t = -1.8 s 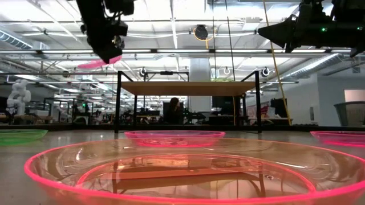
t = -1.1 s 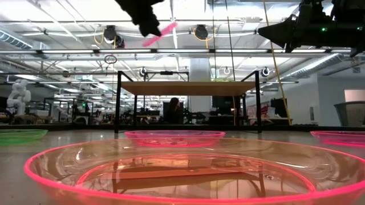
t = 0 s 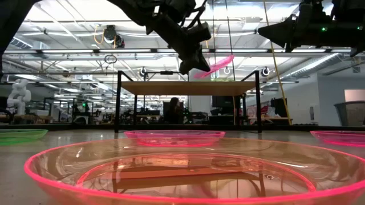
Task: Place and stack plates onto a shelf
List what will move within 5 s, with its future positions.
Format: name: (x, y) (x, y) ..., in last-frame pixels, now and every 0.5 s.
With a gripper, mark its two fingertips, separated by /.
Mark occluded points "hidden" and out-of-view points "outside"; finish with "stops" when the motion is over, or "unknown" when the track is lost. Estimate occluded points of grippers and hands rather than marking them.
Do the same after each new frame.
pink translucent plate: (214, 67) (215, 72) (216, 78) (217, 81) stops
robot's left gripper: (209, 70)/(209, 70) (207, 70)/(207, 73) (204, 70)/(204, 72) (187, 34)/(188, 35) (174, 20)/(175, 20) (169, 11)/(171, 10) (169, 10)/(171, 10) (167, 13)/(169, 13) (165, 18)/(167, 18) (165, 21)/(167, 20) (167, 17)/(170, 15)

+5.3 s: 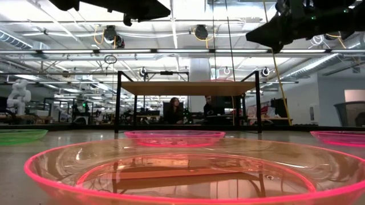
pink translucent plate: (359, 138) (359, 138) (359, 138) (359, 138) (359, 138) (359, 138) (359, 138) (359, 138) (359, 138) (355, 137) (334, 138)
robot's left gripper: (168, 13)/(170, 11) outside outside outside stops
robot's right gripper: (246, 36)/(246, 38) (240, 48)/(240, 49) (239, 57)/(239, 58) (251, 80)/(251, 81) (286, 104)/(285, 106) (300, 90)/(297, 93) (354, 95)/(349, 98) outside outside outside (314, 72)/(314, 72)

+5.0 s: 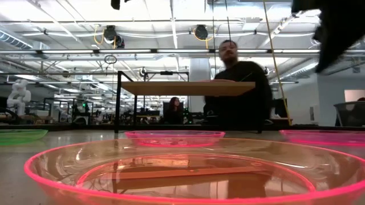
pink translucent plate: (334, 138) (334, 138) (334, 138) (334, 138) (334, 138) (335, 138) (335, 138) (314, 118) (288, 93) (251, 64) (230, 58)
robot's left gripper: outside outside outside outside outside outside outside (157, 1)/outside stops
robot's right gripper: (314, 72)/(314, 72) (300, 57)/(299, 57) (338, 88)/(326, 92) (364, 118)/(345, 116) outside/(352, 117) outside/(355, 133) outside/(363, 145) (355, 136)/(355, 136) (292, 79)/(292, 79) (244, 44)/(244, 44) (218, 44)/(218, 44)

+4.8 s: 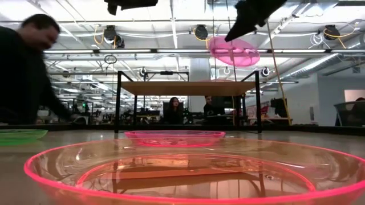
pink translucent plate: (234, 52) (225, 67) (217, 80) stops
robot's left gripper: (156, 3)/(157, 1) outside outside outside outside outside (156, 34)/(156, 33) (72, 101)/(70, 100) outside outside outside
robot's right gripper: (226, 41)/(226, 41) (212, 58)/(212, 58) (208, 79)/(208, 79) (206, 78)/(207, 77) (203, 46)/(206, 46) outside (252, 2)/(247, 11) outside outside outside outside

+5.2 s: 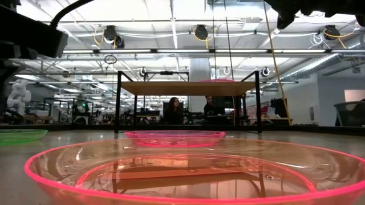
green translucent plate: (7, 137) (7, 137) (7, 137) (6, 136) (13, 127) (115, 54) (183, 50) (212, 55) (216, 61) (217, 72) (218, 76)
robot's left gripper: outside outside outside outside outside (110, 41)/(110, 41) (179, 49)/(179, 49) (211, 55)/(211, 55) (207, 63)/(207, 63) (208, 78)/(208, 78) (207, 76)/(206, 78)

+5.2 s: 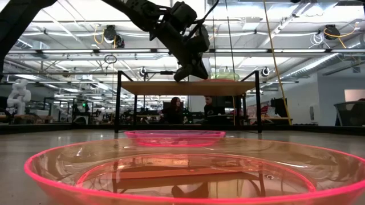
robot's left gripper: (207, 76)/(206, 78) (202, 75)/(202, 78) (204, 71)/(202, 76) (189, 36)/(189, 39) (181, 10)/(180, 8) (173, 3)/outside (172, 8)/(172, 1) outside outside outside (171, 0)/outside
robot's right gripper: outside outside outside outside outside/(266, 1) (270, 5)/(265, 14) (275, 28)/(270, 37) (277, 43)/(272, 52) (272, 38)/(267, 47) (280, 62)/(275, 69) (282, 71)/(279, 76)

